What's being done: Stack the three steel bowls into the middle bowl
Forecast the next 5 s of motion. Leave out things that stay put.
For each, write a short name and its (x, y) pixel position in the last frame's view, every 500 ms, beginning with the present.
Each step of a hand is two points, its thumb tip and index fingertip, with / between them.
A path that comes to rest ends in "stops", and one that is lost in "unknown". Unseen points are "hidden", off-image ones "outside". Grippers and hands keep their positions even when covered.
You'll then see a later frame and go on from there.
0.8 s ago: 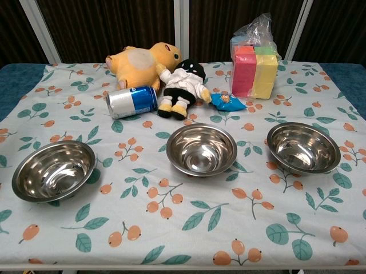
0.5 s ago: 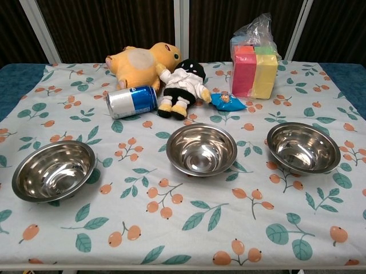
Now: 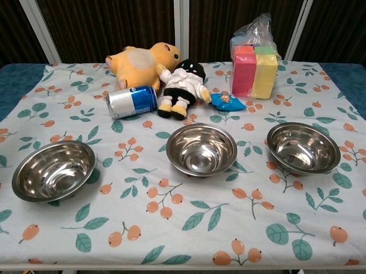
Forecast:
steel bowl: (303, 148) (303, 148) (303, 148) (305, 148) (307, 145) (263, 135) (222, 128) (205, 146) (202, 150) stops
right robot hand: outside outside (321, 178)/(308, 158) (312, 178)/(309, 167) (312, 177)/(317, 171) (272, 169)/(276, 161) (236, 164)/(239, 155) (233, 167)/(212, 143) (241, 129)/(215, 90) (276, 57)/(257, 9) (285, 66)/(267, 19)
left robot hand: outside outside outside outside outside outside outside outside outside (0, 177)/(22, 136) (4, 207)/(41, 167)

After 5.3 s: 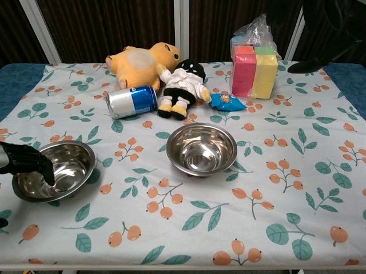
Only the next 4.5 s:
steel bowl: (54, 172) (54, 172) (58, 172) (70, 173) (72, 159) (138, 125) (188, 135) (197, 140) (202, 150) (202, 150)
right robot hand: (289, 70)/(272, 24) (295, 72)/(279, 32) (300, 72)/(284, 32) (304, 75)/(287, 35) (308, 70)/(292, 32) (325, 20)/(314, 2) outside outside outside outside
left robot hand: (6, 223)/(52, 184) (23, 209)/(56, 182) (32, 205)/(51, 189) (37, 200)/(44, 190) (41, 189)/(47, 180) (108, 155)/(115, 148) (157, 160)/(163, 155) (162, 154)/(174, 142) (102, 133)/(125, 105) (0, 114)/(14, 78)

